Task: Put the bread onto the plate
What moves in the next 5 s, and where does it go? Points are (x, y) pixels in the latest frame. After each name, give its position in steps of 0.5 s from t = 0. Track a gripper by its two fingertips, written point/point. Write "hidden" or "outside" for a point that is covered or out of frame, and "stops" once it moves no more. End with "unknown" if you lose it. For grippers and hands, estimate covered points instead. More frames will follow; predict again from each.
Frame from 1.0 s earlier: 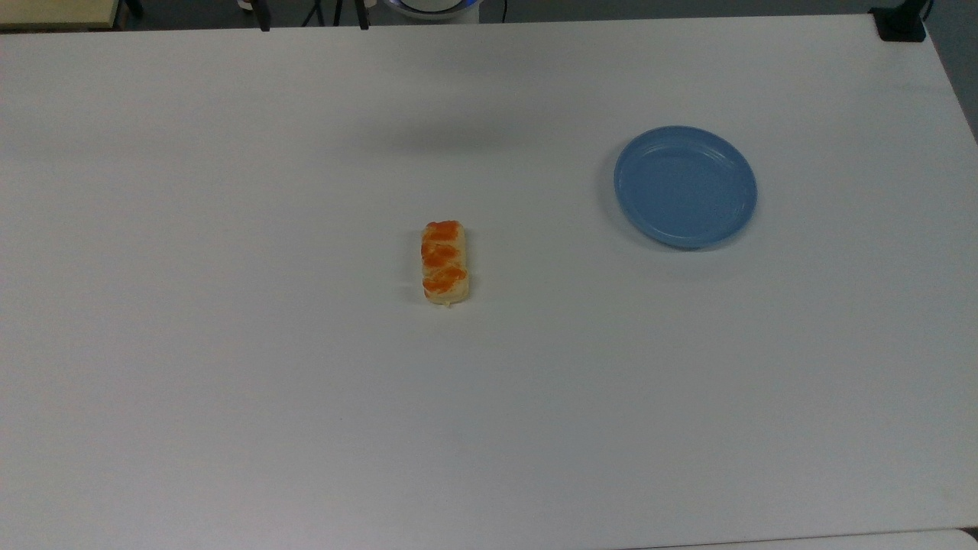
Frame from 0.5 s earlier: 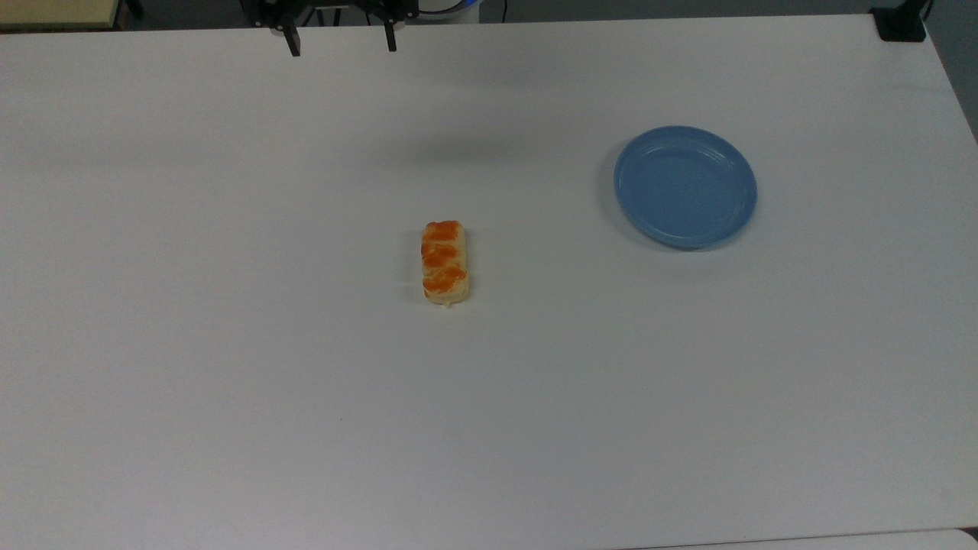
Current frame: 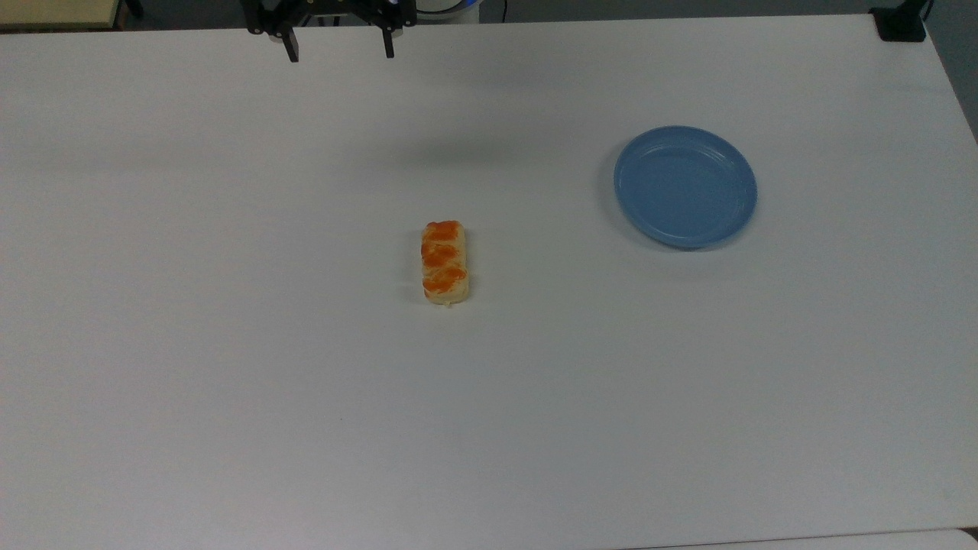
golden bread: (445, 263) (445, 263) (445, 263) (445, 263) (445, 263) (445, 263) (445, 263) (445, 263) (445, 263) (449, 266) (552, 200)
gripper: (300, 54)/(386, 50) (303, 57)/(390, 54) (310, 59)/(397, 56) (311, 52)/(396, 49) (306, 52)/(391, 45) (343, 63)/(428, 53) (394, 169)/(472, 173) (407, 212)/(476, 224) (407, 241)/(472, 252) (428, 254)/(468, 263) (528, 188)/(571, 195)

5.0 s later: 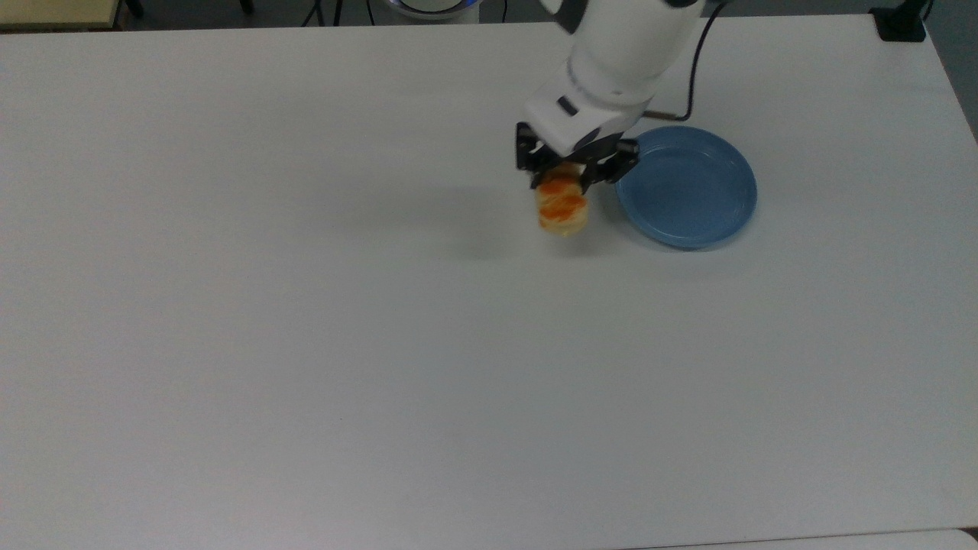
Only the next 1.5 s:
golden bread: (561, 194) (661, 161) (683, 179) (686, 181)
gripper: (541, 180)/(584, 186) (643, 148)/(683, 155) (666, 170)/(705, 175) (659, 160)/(720, 169)

